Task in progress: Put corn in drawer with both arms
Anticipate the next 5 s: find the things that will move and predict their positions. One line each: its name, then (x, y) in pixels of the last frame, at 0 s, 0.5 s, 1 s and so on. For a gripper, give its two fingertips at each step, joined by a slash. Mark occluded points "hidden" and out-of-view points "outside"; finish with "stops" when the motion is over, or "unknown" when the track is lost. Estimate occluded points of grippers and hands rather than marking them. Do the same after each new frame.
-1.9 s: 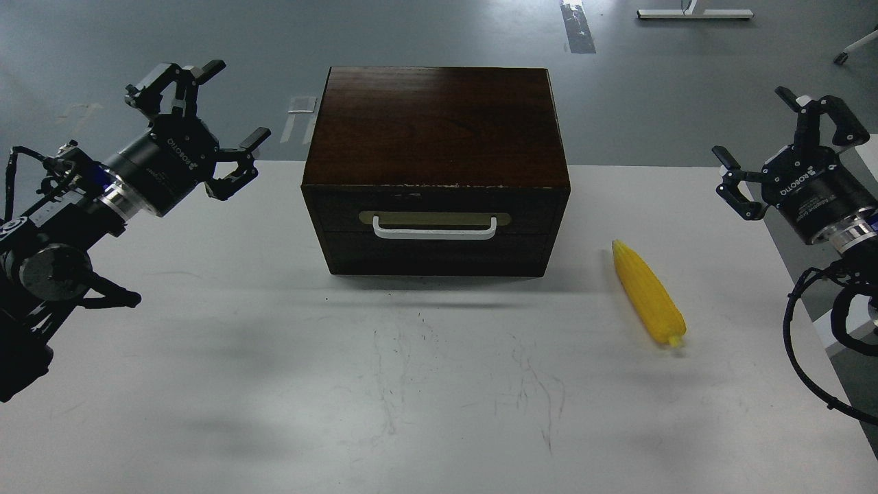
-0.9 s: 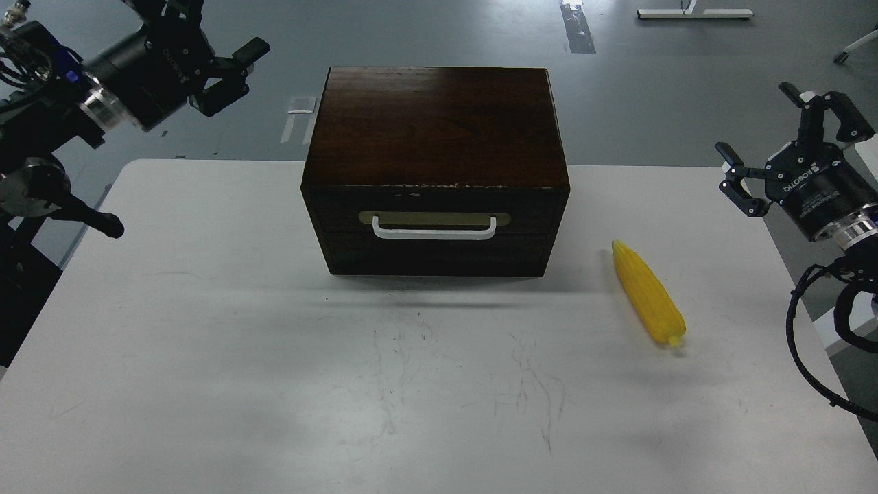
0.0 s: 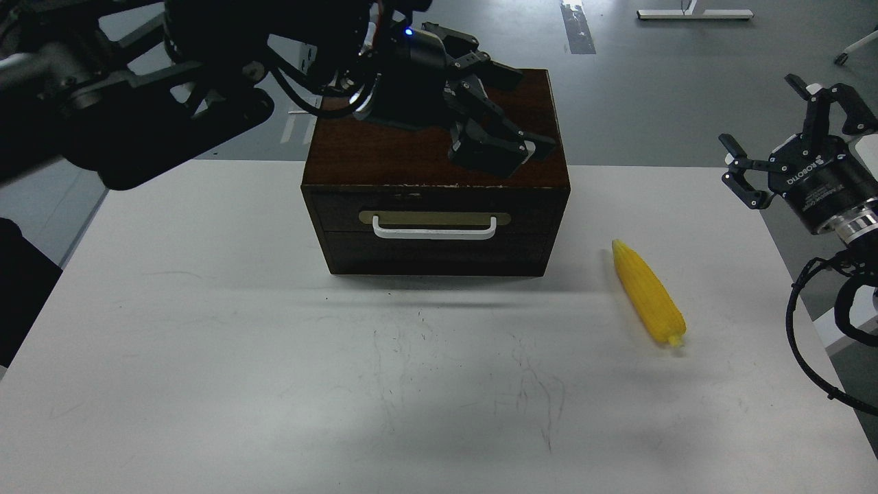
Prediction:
dark wooden drawer with white handle: (435, 211) (435, 211) (435, 211) (435, 211) (435, 211) (435, 211) (435, 211) (435, 211) (435, 215) (436, 221) (436, 240)
robot's left gripper: (552, 140)/(520, 78) (504, 214)/(487, 152) (509, 261)/(503, 197) (488, 273)/(484, 211) (471, 275)/(467, 214) (464, 282)/(459, 223) (459, 283)/(453, 224) (451, 283)/(445, 225) (440, 295)/(437, 237) (447, 317)/(449, 255) (454, 359)/(463, 294)
robot's right gripper: (791, 77)/(728, 132) (797, 74)/(732, 129) (798, 77)/(734, 132) (809, 75)/(744, 131) (810, 75)/(745, 130) (810, 78)/(744, 133) stops

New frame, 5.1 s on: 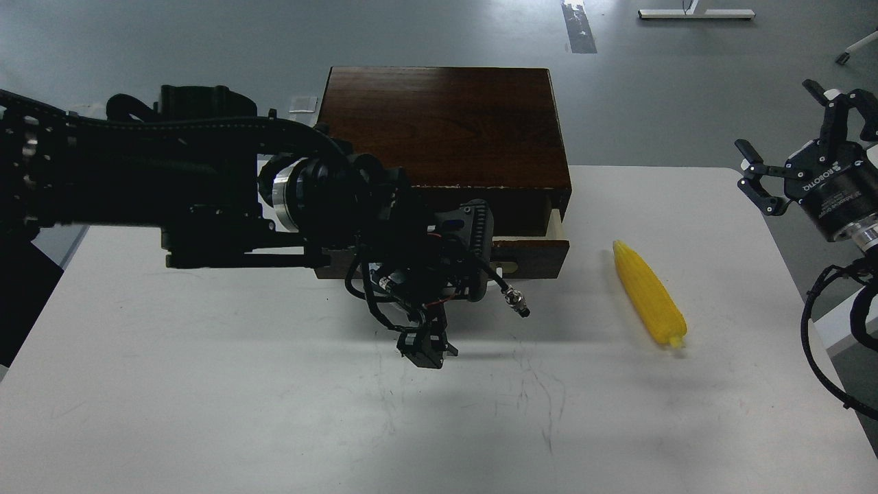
yellow corn cob: (649, 292) (649, 292) (649, 292) (649, 292) (649, 292) (649, 292) (649, 292) (649, 292) (649, 287) (649, 166) (577, 75)
robot's left gripper: (454, 363)/(465, 297) (482, 377)/(491, 306) (600, 71)/(560, 103) outside/(371, 45) (231, 34)/(264, 97) (171, 32)/(211, 94) (177, 33)/(217, 94) (177, 33)/(218, 95) (174, 34)/(214, 96) (170, 31)/(211, 93) (167, 24)/(211, 86)
robot's right gripper: (810, 83)/(745, 138) (810, 84)/(745, 138) (810, 84)/(745, 138) (821, 82)/(760, 139) (763, 88)/(753, 139) (689, 211)/(726, 219) (649, 282)/(688, 279) (637, 300)/(674, 297) (641, 310)/(655, 308) (652, 224)/(660, 222) (586, 104)/(594, 97)

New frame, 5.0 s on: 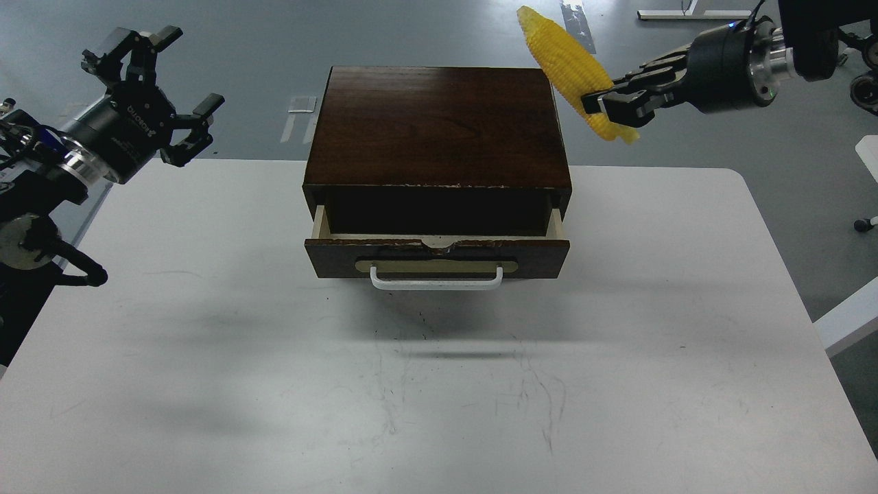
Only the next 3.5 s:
yellow corn cob: (575, 73) (468, 133) (448, 202) (454, 203) (466, 228) stops
robot's left gripper: (167, 24)/(211, 86) (168, 25)/(211, 87) (163, 23)/(206, 86) (160, 23)/(203, 86) (156, 22)/(200, 85) (157, 22)/(201, 85) (167, 28)/(210, 90) (188, 42)/(230, 102)
robot's right gripper: (584, 104)/(593, 97) (509, 143)/(511, 128) (477, 226)/(477, 208) (485, 229)/(486, 193) (485, 235)/(487, 176) (485, 74)/(520, 19) outside outside/(677, 57)

